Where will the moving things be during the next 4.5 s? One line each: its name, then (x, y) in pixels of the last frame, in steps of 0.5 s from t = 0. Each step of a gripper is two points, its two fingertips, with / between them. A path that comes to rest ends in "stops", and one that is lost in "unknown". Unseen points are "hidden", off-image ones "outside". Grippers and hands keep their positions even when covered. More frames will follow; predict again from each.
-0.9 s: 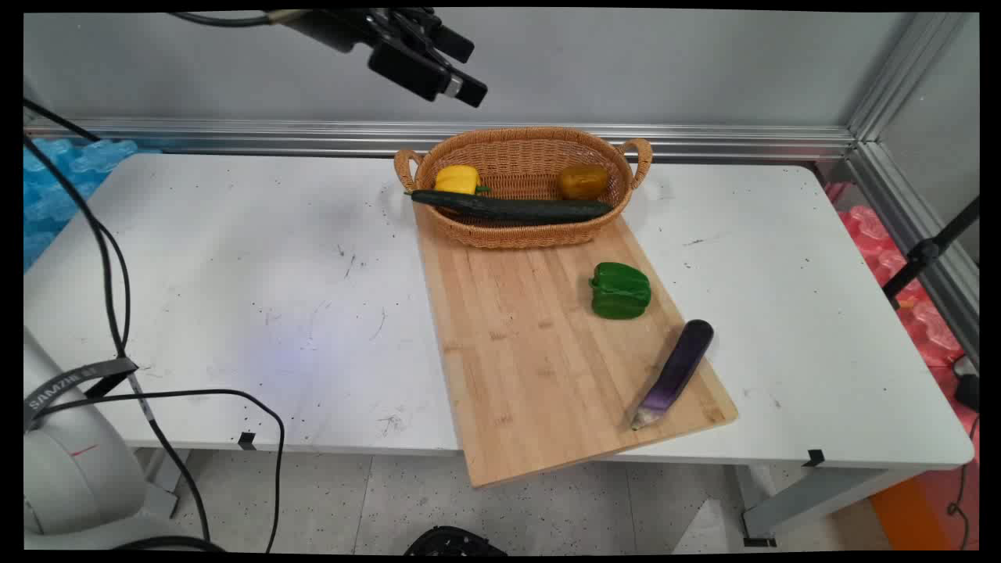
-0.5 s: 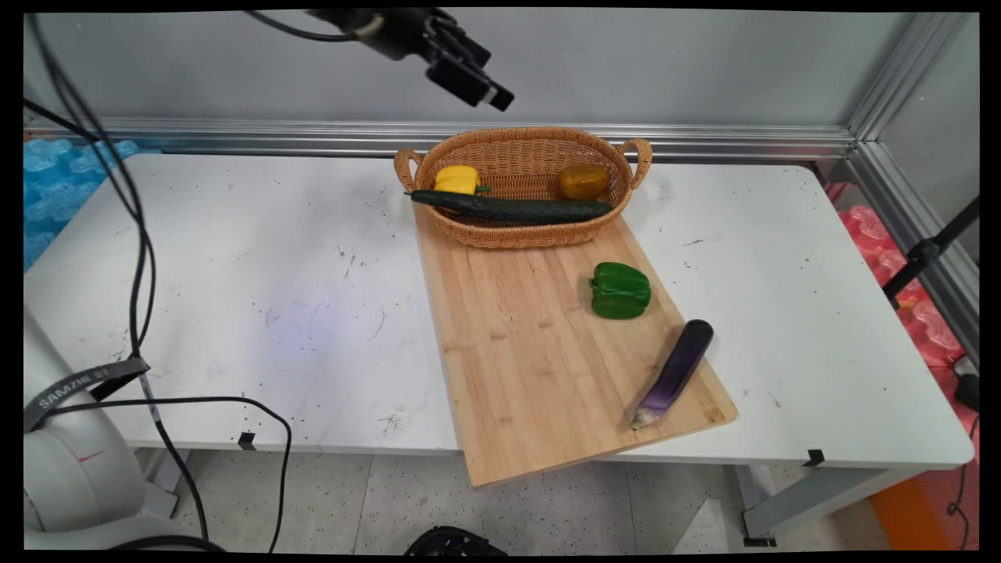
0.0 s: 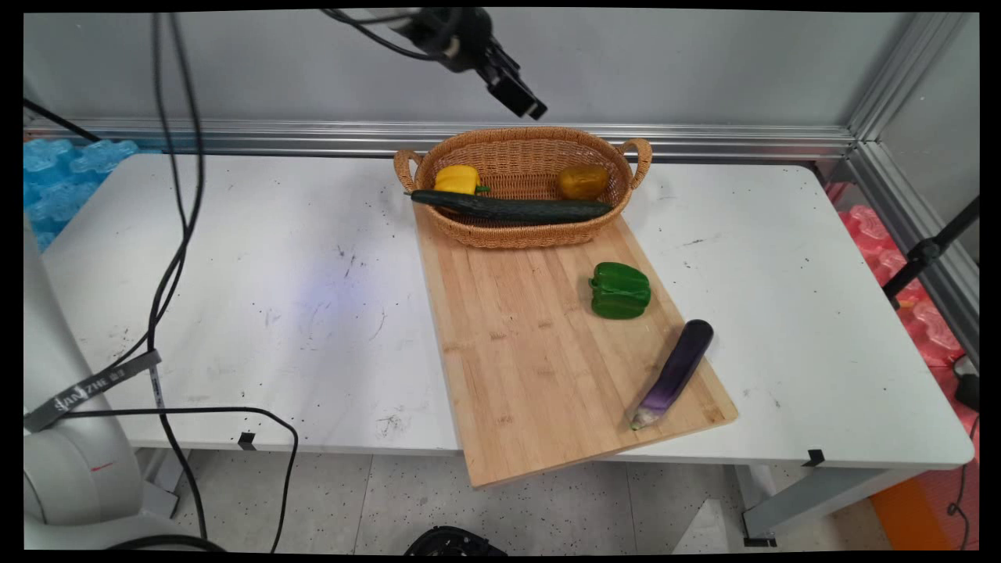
brown potato: (583, 181) (583, 181) (583, 181) (583, 181) (580, 176) (573, 159) (560, 142) (536, 164) (517, 203) (510, 230)
black robot gripper: (541, 114)/(518, 74) (567, 146)/(551, 117) (586, 176)/(573, 148) (594, 191)/(582, 164) (591, 188)/(583, 168) (584, 172)/(576, 153) (570, 157)/(565, 137) (542, 180)/(542, 158) (522, 220)/(524, 196) (515, 247)/(518, 222)

